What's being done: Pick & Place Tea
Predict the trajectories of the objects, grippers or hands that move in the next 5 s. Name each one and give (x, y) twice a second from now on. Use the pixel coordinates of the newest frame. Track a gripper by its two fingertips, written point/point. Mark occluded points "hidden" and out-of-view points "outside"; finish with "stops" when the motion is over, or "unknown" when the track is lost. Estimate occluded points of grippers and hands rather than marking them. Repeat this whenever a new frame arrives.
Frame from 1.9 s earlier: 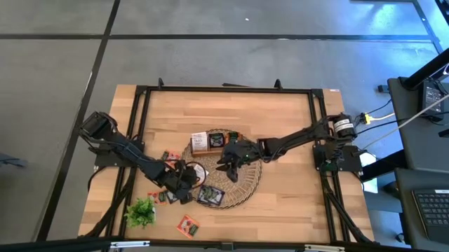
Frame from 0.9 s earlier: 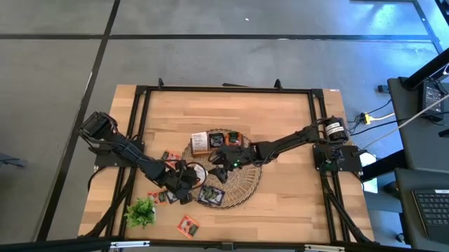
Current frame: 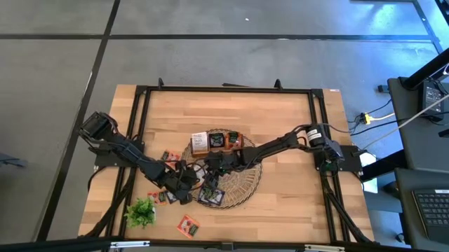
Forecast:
white tea packet: (199, 174) (198, 174) (198, 174) (203, 165) (204, 147) (203, 142) stops
robot's left gripper: (195, 184)/(195, 184) (195, 184)/(195, 184) (195, 184)/(195, 184) (195, 186)/(195, 186) (195, 183)/(195, 183) (193, 182)/(193, 182) (193, 182)/(193, 182) (192, 180)/(192, 180) (192, 180)/(192, 180) (201, 157)/(201, 157) (203, 145)/(203, 145)
robot's right gripper: (203, 178)/(206, 171) (203, 176)/(205, 173) (204, 176)/(204, 175) (207, 170)/(207, 170) (208, 145)/(208, 145) (208, 141)/(208, 141) (207, 144)/(207, 144) (206, 146)/(205, 144) (201, 147)/(199, 140) (222, 158)/(221, 151) (235, 159)/(235, 151)

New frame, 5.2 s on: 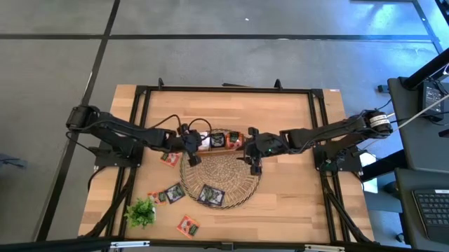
robot's left gripper: (202, 145)/(202, 145) (200, 148)/(200, 148) (208, 171)/(208, 171) (211, 197)/(211, 197) (212, 195)/(212, 195) (216, 193)/(216, 193) (213, 194)/(215, 197) (207, 194)/(212, 198) (205, 192)/(210, 196) stops
robot's right gripper: (237, 159)/(236, 151) (237, 159)/(236, 151) (235, 163)/(235, 155) (231, 189)/(228, 182) (224, 200)/(221, 193) (221, 202)/(218, 195) (222, 202)/(219, 195) (222, 202)/(219, 195) (221, 201)/(219, 193) (217, 196)/(215, 189) (215, 196)/(213, 188)

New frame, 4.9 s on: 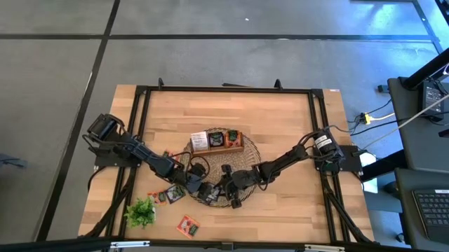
dark purple tea packet: (214, 193) (214, 193) (215, 193) (215, 194) (219, 186) (218, 171) (216, 156) (215, 141) stops
robot's left gripper: (206, 190)/(211, 193) (206, 190)/(211, 193) (206, 192)/(210, 194) (208, 193)/(209, 193) (213, 185)/(213, 185) (216, 163)/(216, 163) (212, 136)/(212, 136) (213, 137)/(213, 137) (214, 138)/(214, 138) (214, 137)/(214, 138) (212, 131)/(213, 136)
robot's right gripper: (216, 196)/(214, 188) (215, 195)/(213, 188) (225, 196)/(223, 188) (222, 197)/(220, 189) (228, 191)/(227, 183) (247, 176)/(247, 170) (247, 171)/(247, 167) stops

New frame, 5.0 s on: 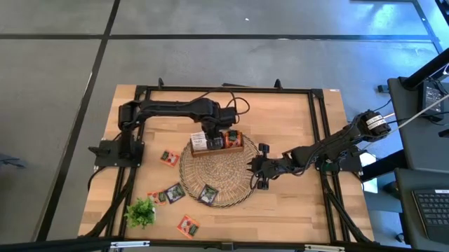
dark purple tea packet: (208, 195) (208, 195) (208, 195) (208, 195) (208, 195) (209, 195) (209, 195) (210, 195) (210, 195) (211, 195) (214, 184)
robot's left gripper: (212, 131)/(213, 136) (214, 159)/(214, 164) (209, 201)/(209, 207) (201, 199)/(202, 204) stops
robot's right gripper: (247, 169)/(247, 165) (246, 170)/(247, 165) (242, 179)/(242, 173) (231, 187)/(231, 175) (218, 190)/(220, 181) (217, 195)/(221, 187) (215, 196)/(220, 189) (213, 198)/(217, 192) (215, 195)/(216, 193) (216, 194)/(216, 193) (216, 191)/(216, 191)

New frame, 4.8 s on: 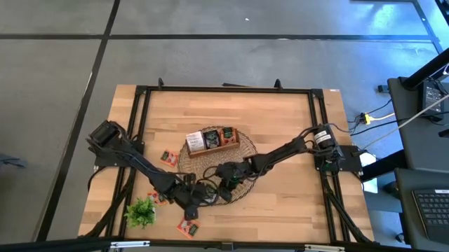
dark purple tea packet: (212, 195) (218, 167) (220, 139) (218, 139) (218, 139) (218, 139) (218, 139) (218, 139) (218, 140) stops
robot's left gripper: (202, 197)/(202, 202) (204, 193)/(203, 199) (204, 190)/(203, 196) (203, 187)/(202, 193) (203, 186)/(203, 192) (204, 184)/(204, 190) (206, 181)/(207, 186) (206, 173)/(207, 178) (200, 162)/(203, 166) (199, 156)/(202, 161) (188, 155)/(191, 159)
robot's right gripper: (216, 193)/(216, 193) (223, 167)/(223, 167) (221, 140)/(221, 140) (221, 141)/(221, 141) (226, 149)/(226, 149) (225, 141)/(225, 140) (223, 140)/(223, 136) (232, 133)/(232, 126) (234, 141)/(234, 134) (233, 148)/(233, 142) (233, 142)/(234, 135)

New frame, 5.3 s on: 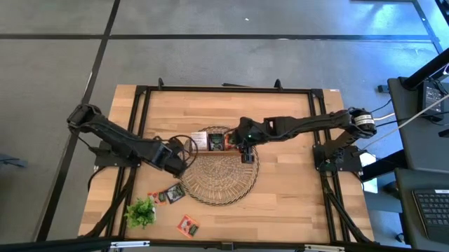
orange tea packet: hidden (170, 158) hidden hidden (177, 192) (180, 196) (181, 197) (182, 198) (183, 199) (186, 202) (189, 206)
dark purple tea packet: (175, 193) (175, 193) (175, 193) (175, 193) (174, 203) (173, 210) (173, 211) (173, 211) (173, 211) (172, 212) (170, 213)
robot's left gripper: (173, 153)/(176, 156) (167, 160)/(171, 163) (165, 162)/(167, 166) (163, 173)/(165, 177) (171, 186)/(173, 190) (175, 197)/(176, 201) (177, 197)/(177, 201) (177, 197)/(177, 200) (177, 198)/(178, 201) (181, 200)/(182, 203) (186, 205)/(186, 208)
robot's right gripper: (233, 148)/(233, 141) (233, 149)/(233, 142) (231, 149)/(231, 142) (231, 149)/(231, 141) (230, 150)/(231, 142) (220, 170)/(220, 163) (204, 193)/(201, 187) (194, 199)/(190, 193) (194, 202)/(190, 198) (195, 204)/(190, 199) (198, 204)/(193, 200)

